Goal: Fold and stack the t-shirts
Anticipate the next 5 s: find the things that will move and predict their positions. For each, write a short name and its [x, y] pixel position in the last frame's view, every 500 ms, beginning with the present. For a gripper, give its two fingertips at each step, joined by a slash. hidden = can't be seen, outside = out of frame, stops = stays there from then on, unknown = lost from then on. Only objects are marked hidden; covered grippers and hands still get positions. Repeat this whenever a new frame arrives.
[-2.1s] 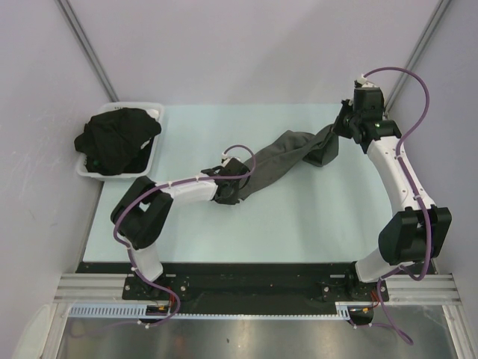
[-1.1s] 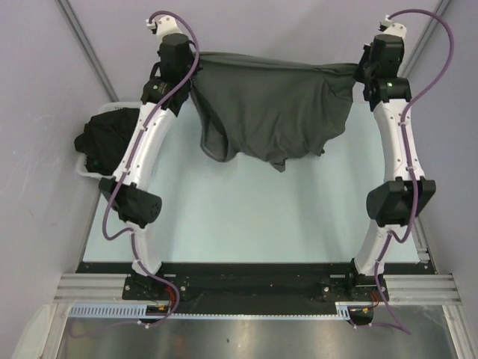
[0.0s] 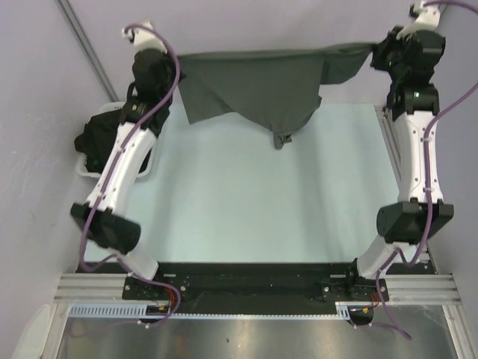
dark grey t-shirt: [270, 85] [265, 141] [270, 187] [265, 197] [260, 204] stops
robot's left gripper: [172, 60]/[172, 60] [160, 140]/[160, 140] [173, 200]/[173, 200] [168, 211]/[169, 211] [163, 203]/[165, 202] [170, 188]/[178, 185] [179, 181]/[188, 178] [181, 171]/[191, 168] [181, 170]/[191, 167] [179, 170]/[190, 167] [177, 172]/[188, 168]
robot's right gripper: [376, 46]/[376, 46] [364, 113]/[364, 113] [364, 181]/[364, 181] [353, 194]/[356, 196] [352, 188]/[356, 190] [332, 160]/[339, 164] [321, 152]/[328, 156] [316, 158]/[323, 162] [310, 162]/[317, 165] [311, 164]/[318, 167] [309, 161]/[309, 161]

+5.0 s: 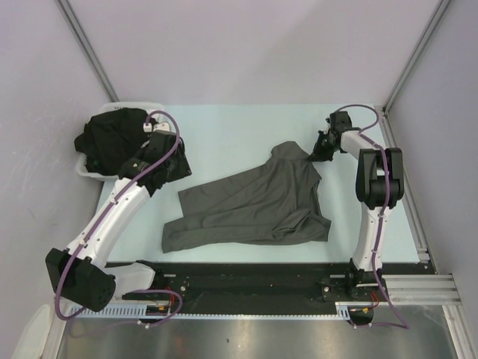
dark grey t-shirt: [258, 206] [265, 198] [286, 184] [287, 184] [287, 184] [287, 184] [284, 183] [277, 177] [272, 168] [268, 160] [268, 159]
robot's left gripper: [177, 172]/[187, 168] [174, 174]/[185, 170] [181, 175]/[192, 171] [202, 169]/[212, 167] [206, 167]/[216, 165] [207, 171]/[215, 170] [210, 166]/[210, 166] [204, 149]/[204, 149] [202, 133]/[202, 133] [201, 123]/[201, 123] [200, 119]/[204, 117]
robot's right gripper: [309, 161]/[309, 161] [317, 148]/[317, 148] [342, 146]/[342, 146] [344, 147]/[345, 148] [345, 148]/[346, 148] [345, 148]/[346, 148] [345, 148]/[345, 148] [342, 141]/[342, 141] [337, 133]/[337, 133] [334, 128]/[334, 128] [331, 123]/[334, 124]

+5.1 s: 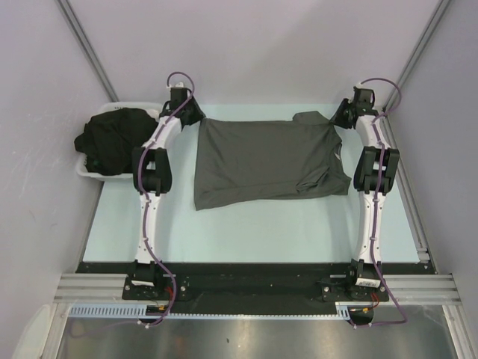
robot's left gripper: [200, 119]/[204, 116] [196, 113]/[202, 110] [212, 140]/[219, 137] [207, 136]/[214, 134] [207, 140]/[214, 138] [205, 142]/[212, 140] [203, 144]/[211, 141] [203, 144]/[211, 142] [202, 163]/[209, 161] [205, 183]/[213, 181] [202, 192]/[211, 189]
robot's right gripper: [331, 122]/[335, 123] [339, 116]/[342, 117] [330, 157]/[334, 159] [325, 160]/[329, 162] [326, 161]/[332, 163] [326, 165]/[333, 168] [326, 168]/[331, 171] [325, 170]/[325, 170] [330, 158]/[330, 158] [323, 168]/[323, 168] [321, 174]/[321, 174]

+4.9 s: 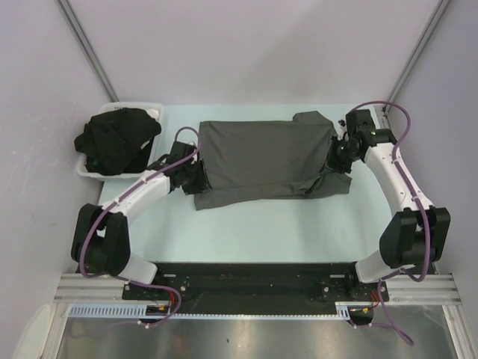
robot's left gripper: [202, 191]/[211, 188] [200, 202]/[209, 199] [193, 209]/[203, 207] [194, 210]/[204, 207] [195, 209]/[205, 206] [200, 207]/[200, 207] [197, 208]/[197, 208] [197, 188]/[197, 188] [199, 178]/[199, 178] [200, 167]/[200, 167] [197, 170]/[197, 170]
robot's right gripper: [320, 173]/[320, 173] [322, 183]/[322, 183] [321, 191]/[321, 191] [320, 190]/[320, 190] [320, 191]/[320, 191] [320, 191]/[320, 191] [326, 195]/[326, 195] [334, 192]/[334, 192] [337, 169]/[337, 169] [330, 147]/[330, 147] [332, 144]/[332, 144]

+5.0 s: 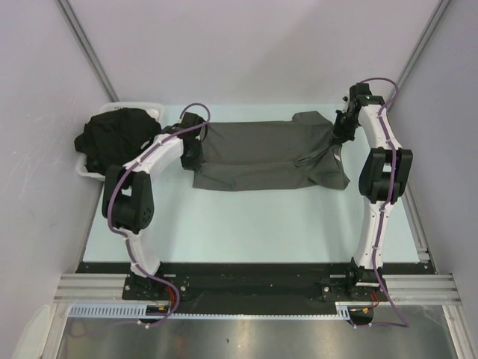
robot's left gripper: [197, 170]/[197, 170] [195, 166]/[195, 166] [196, 168]/[196, 168] [197, 165]/[198, 165] [194, 163]/[201, 162] [193, 160]/[201, 159] stops
robot's right gripper: [331, 145]/[331, 145] [334, 145]/[334, 145] [333, 144]/[333, 144] [331, 147]/[331, 147] [332, 144]/[335, 145] [337, 163]/[340, 164] [335, 175]/[338, 176] [338, 174]/[341, 175] [340, 173]/[343, 175] [340, 176]/[340, 176] [341, 169]/[341, 169]

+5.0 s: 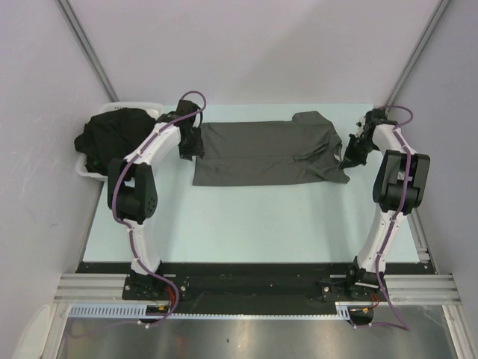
robot's left gripper: [192, 159]/[201, 158] [192, 162]/[201, 160] [192, 162]/[201, 160] [193, 162]/[202, 160] [196, 164]/[205, 163] [196, 170]/[205, 168] [196, 172]/[205, 170] [194, 174]/[203, 172] [193, 181]/[202, 179] [195, 182]/[200, 181] [198, 182]/[198, 182]
robot's right gripper: [341, 168]/[341, 168] [341, 158]/[341, 158] [340, 159]/[340, 159] [341, 160]/[344, 161] [344, 162]/[349, 165] [345, 168]/[351, 170] [345, 175]/[346, 175] stops

